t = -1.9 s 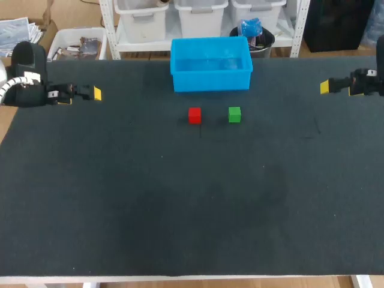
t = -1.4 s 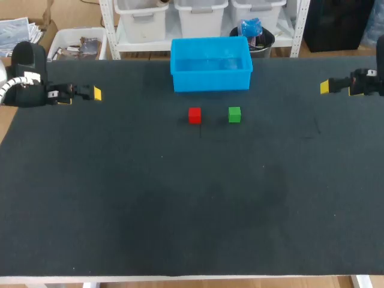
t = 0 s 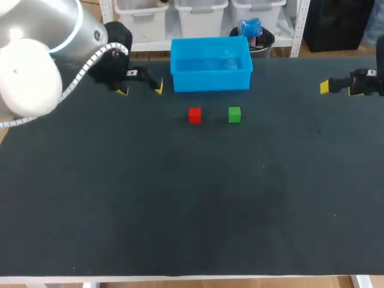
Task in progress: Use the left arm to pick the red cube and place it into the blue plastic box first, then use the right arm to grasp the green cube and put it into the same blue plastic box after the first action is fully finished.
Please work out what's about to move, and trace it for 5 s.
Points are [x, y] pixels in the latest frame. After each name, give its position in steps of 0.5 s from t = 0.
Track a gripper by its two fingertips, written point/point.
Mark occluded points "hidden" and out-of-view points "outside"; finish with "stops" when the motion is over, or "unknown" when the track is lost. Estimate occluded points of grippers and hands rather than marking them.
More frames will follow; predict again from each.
red cube: [194, 116] [194, 116] [194, 116] [194, 116] [194, 116] [194, 116] [194, 116] [195, 101] [196, 86] [193, 64] [187, 61]
left gripper: [161, 90]/[127, 93] [170, 98]/[134, 101] [195, 103]/[159, 107] [206, 106]/[170, 108] [211, 113]/[175, 114] [210, 119]/[176, 119] [211, 119]/[177, 120] [208, 105]/[182, 106] [205, 91]/[187, 91] [200, 70]/[187, 69] [193, 65]/[182, 63]

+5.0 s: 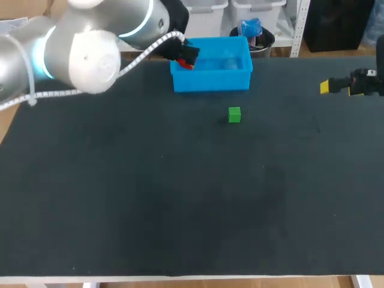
red cube: [187, 61] [185, 62] [189, 52] [193, 45] [195, 51] [196, 57] [196, 71] stops
left gripper: [193, 65]/[182, 63] [193, 64]/[181, 64] [196, 55]/[185, 54] [200, 48]/[189, 47] [202, 54]/[191, 53] [205, 59]/[189, 57] [212, 53]/[184, 48] [205, 49]/[176, 43] [174, 78]/[145, 68] [134, 106]/[108, 91] [116, 116]/[92, 100]

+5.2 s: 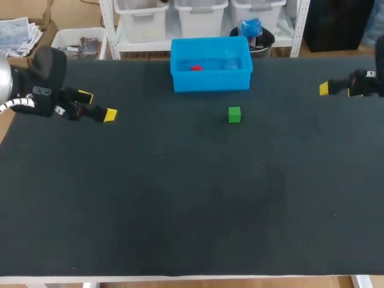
green cube: [235, 115] [235, 115] [235, 115] [235, 115] [235, 115] [235, 115] [235, 115] [235, 115] [236, 115] [238, 99] [236, 73]
right gripper: [320, 91]/[349, 93] [274, 86]/[307, 85] [252, 93]/[287, 92] [245, 98]/[280, 97] [233, 103]/[269, 103] [224, 108]/[261, 107] [220, 113]/[254, 111] [222, 116]/[252, 114] [226, 119]/[248, 117] [230, 105]/[244, 103] [228, 79]/[243, 77]

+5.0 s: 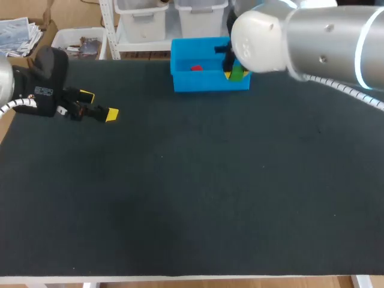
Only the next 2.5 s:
green cube: [236, 73] [238, 61] [239, 62] [242, 52] [234, 46] [229, 48]
right gripper: [228, 79]/[243, 77] [229, 67]/[244, 63] [230, 67]/[245, 63] [233, 57]/[248, 52] [226, 51]/[241, 47] [221, 52]/[236, 48]

